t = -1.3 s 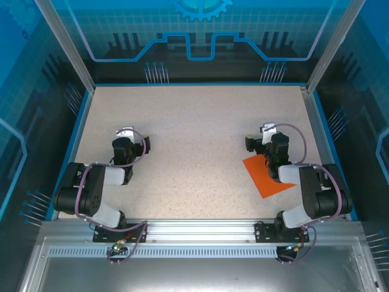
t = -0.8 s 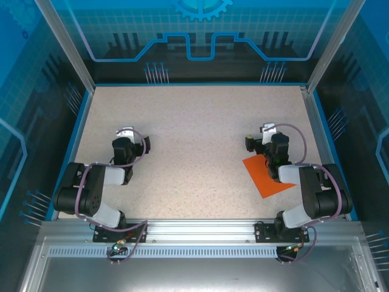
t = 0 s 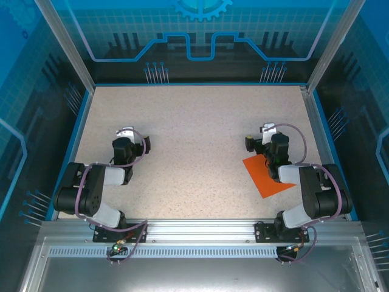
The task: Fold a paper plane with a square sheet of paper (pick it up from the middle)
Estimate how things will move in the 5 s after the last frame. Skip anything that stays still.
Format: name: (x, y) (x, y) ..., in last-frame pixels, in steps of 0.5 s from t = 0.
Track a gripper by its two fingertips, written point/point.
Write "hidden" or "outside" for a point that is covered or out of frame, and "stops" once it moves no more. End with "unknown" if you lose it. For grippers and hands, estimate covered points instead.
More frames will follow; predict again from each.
orange square paper sheet: (272, 172) (272, 172) (272, 172) (269, 170) (250, 162) (242, 160) (239, 161) (228, 164) (222, 160) (215, 158) (215, 158)
robot's left gripper: (123, 139)/(144, 137) (113, 126)/(134, 121) (124, 137)/(141, 127) (137, 145)/(151, 136) (142, 146)/(155, 136) (156, 150)/(168, 144) (158, 152)/(170, 145) (158, 153)/(171, 147) (158, 156)/(171, 150) stops
robot's right gripper: (250, 137)/(270, 133) (257, 119)/(279, 119) (254, 158)/(272, 166) (247, 170)/(263, 180) (225, 161)/(240, 171) (232, 149)/(246, 157) (231, 159)/(244, 168) (222, 156)/(236, 161) (208, 155)/(222, 157) (208, 154)/(223, 154) (210, 160)/(226, 160)

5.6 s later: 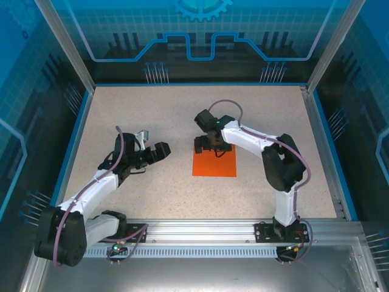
orange square paper sheet: (215, 158) (215, 158) (215, 158) (215, 158) (215, 158) (215, 158) (214, 158) (211, 155) (194, 147) (201, 153) (205, 158)
robot's left gripper: (156, 155)/(170, 149) (155, 154)/(169, 147) (156, 155)/(170, 148) (157, 155)/(171, 149) (157, 155)/(171, 149) (157, 155)/(171, 149) (157, 155)/(171, 149) (157, 155)/(171, 149) (158, 151)/(171, 145) (171, 154)/(184, 149) (186, 155)/(195, 149)
robot's right gripper: (201, 150)/(222, 148) (202, 156)/(223, 156) (203, 158)/(223, 158) (204, 157)/(224, 157) (204, 158)/(222, 158) (205, 158)/(221, 158) (208, 158)/(218, 157) (207, 154)/(211, 154) (196, 144)/(200, 146) (207, 154)/(213, 158) (210, 158)/(217, 162)

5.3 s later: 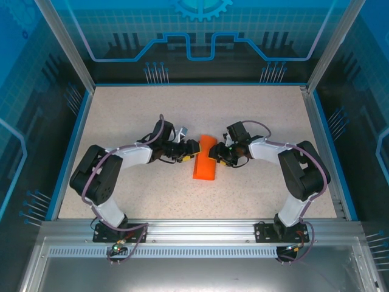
robot's left gripper: (194, 156)/(201, 151) (198, 158)/(204, 154) (201, 157)/(203, 156) (205, 153)/(205, 153) (207, 150)/(207, 150) (202, 155)/(202, 155) (201, 157)/(201, 156) (192, 151)/(197, 148) (186, 152)/(192, 150) (182, 152)/(189, 148) (177, 148)/(186, 145)
robot's right gripper: (210, 157)/(218, 161) (210, 158)/(218, 162) (211, 157)/(219, 162) (215, 156)/(224, 162) (219, 151)/(230, 157) (213, 154)/(220, 158) (213, 159)/(219, 162) (210, 158)/(217, 161) (210, 160)/(218, 162) stops

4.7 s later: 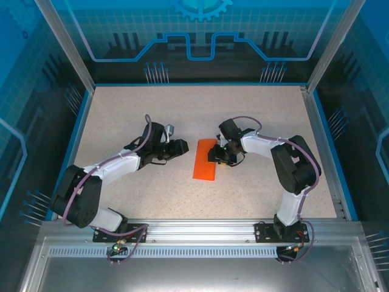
robot's left gripper: (180, 151)/(188, 148) (177, 148)/(185, 145) (177, 149)/(185, 145) (177, 149)/(185, 146) (178, 151)/(186, 148) (179, 152)/(186, 148) (187, 151)/(190, 149) (198, 152)/(198, 152) (201, 156)/(201, 156) stops
robot's right gripper: (210, 161)/(219, 163) (211, 161)/(219, 163) (210, 161)/(220, 163) (209, 161)/(220, 163) (209, 161)/(220, 163) (209, 162)/(221, 163) (209, 162)/(221, 164) (209, 162)/(221, 164) (209, 162)/(221, 164) (209, 162)/(220, 163) (213, 151)/(215, 152)

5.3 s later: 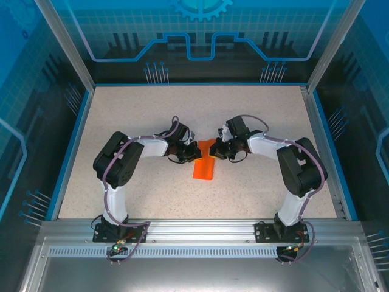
robot's right gripper: (209, 155)/(210, 155) (210, 160)/(210, 160) (212, 163)/(212, 163) (212, 167)/(213, 167) (212, 166)/(212, 166) (211, 171)/(211, 171) (210, 174)/(211, 174) (211, 175)/(211, 175) (211, 179)/(211, 179) (212, 161)/(212, 161) (215, 161)/(215, 161)

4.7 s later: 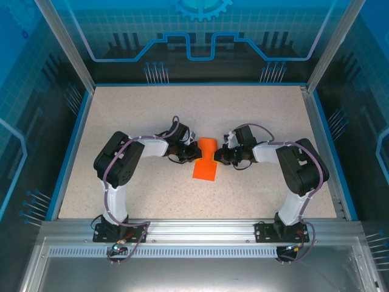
robot's right gripper: (213, 159)/(213, 159) (215, 160)/(215, 160) (216, 153)/(216, 153) (216, 154)/(216, 154) (215, 150)/(215, 150) (216, 147)/(216, 147) (217, 146)/(217, 146) (217, 141)/(217, 141) (218, 143)/(218, 143) (219, 143)/(219, 143) (220, 138)/(221, 138)

